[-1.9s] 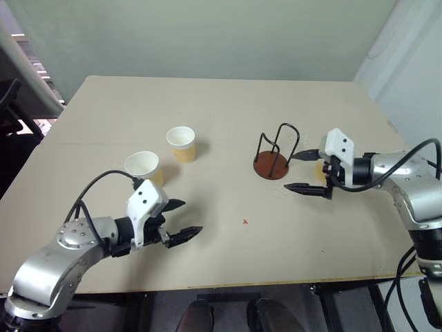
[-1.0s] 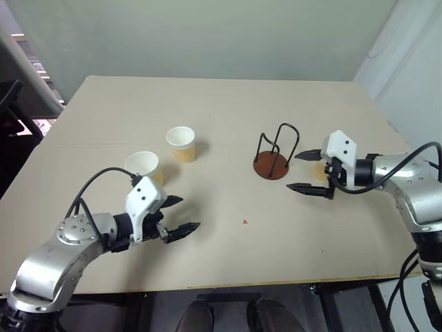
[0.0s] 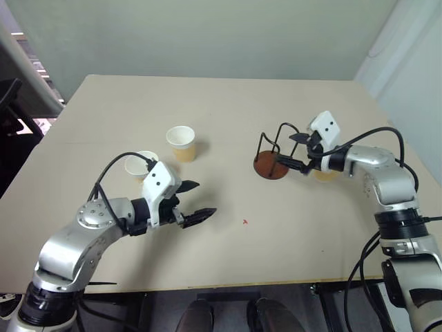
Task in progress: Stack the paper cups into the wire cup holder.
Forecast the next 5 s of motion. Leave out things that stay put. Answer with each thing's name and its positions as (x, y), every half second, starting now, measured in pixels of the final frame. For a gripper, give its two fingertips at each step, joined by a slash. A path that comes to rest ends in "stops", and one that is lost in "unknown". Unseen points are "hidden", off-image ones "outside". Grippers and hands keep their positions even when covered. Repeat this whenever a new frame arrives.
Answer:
wire cup holder with wooden base: (274, 154) (260, 176) (246, 199) (234, 216) (233, 216) (233, 216) (233, 216) (233, 216) (239, 211) (243, 208) (243, 208)
tan and white paper cup: (327, 162) (327, 162) (327, 162) (327, 162) (327, 162) (328, 162) (329, 160) (304, 149) (266, 167) (250, 187) (246, 196)
left gripper: (200, 184)/(217, 209) (198, 195)/(211, 223) (197, 206)/(206, 237) (195, 214)/(202, 246) (204, 200)/(209, 233) (216, 174)/(223, 207) (214, 178)/(222, 209) (208, 183)/(215, 214) (201, 187)/(206, 219) (191, 180)/(195, 213) (168, 168)/(173, 199)
right gripper: (289, 137)/(275, 158) (275, 166)/(266, 181) (262, 195)/(258, 205) (251, 218)/(252, 224) (270, 192)/(277, 222) (327, 149)/(320, 178) (327, 155)/(319, 173) (310, 144)/(303, 155) (270, 163)/(267, 170) (265, 172)/(264, 186) (298, 146)/(302, 179)

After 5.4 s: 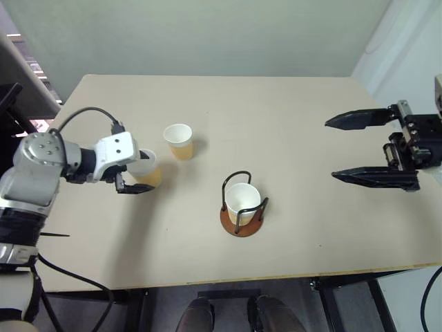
wire cup holder with wooden base: (243, 208) (245, 208) (246, 208) (247, 208) (250, 210) (250, 210) (249, 210) (257, 211) stops
tan and white paper cup: (242, 203) (244, 203) (246, 203) (247, 204) (251, 206) (251, 206) (249, 206) (258, 207) stops
tan and white paper cup: (144, 171) (154, 168) (203, 153) (264, 156) (252, 174) (250, 186) (250, 197) (260, 203) (263, 203) stops
tan and white paper cup: (181, 144) (182, 143) (183, 142) (184, 143) (187, 143) (187, 143) (186, 144) (193, 142) (196, 142) (218, 121) (250, 150)
left gripper: (150, 158)/(155, 187) (158, 165)/(162, 183) (198, 153)/(206, 168) (254, 157)/(260, 177) (244, 181)/(244, 193) (230, 158)/(227, 177) (214, 124)/(210, 153) (200, 123)/(202, 151) (200, 138)/(204, 154) (215, 120)/(224, 135) (242, 151)/(246, 169)
right gripper: (325, 124)/(331, 174) (327, 126)/(330, 175) (329, 131)/(329, 180) (334, 138)/(331, 187) (341, 142)/(333, 191) (342, 142)/(333, 191) (342, 142)/(332, 189) (336, 147)/(327, 193) (339, 149)/(329, 194) (342, 148)/(332, 194) (348, 154)/(336, 199)

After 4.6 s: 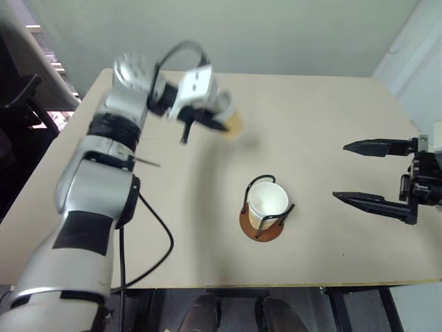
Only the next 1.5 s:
tan and white paper cup: (224, 116) (256, 159) (266, 173) (267, 195)
left gripper: (218, 115)/(229, 130) (248, 160)/(250, 178) (258, 176)/(257, 194) (277, 181)/(246, 203)
right gripper: (343, 148)/(332, 194) (349, 155)/(337, 201) (354, 157)/(338, 204) (354, 157)/(338, 203)

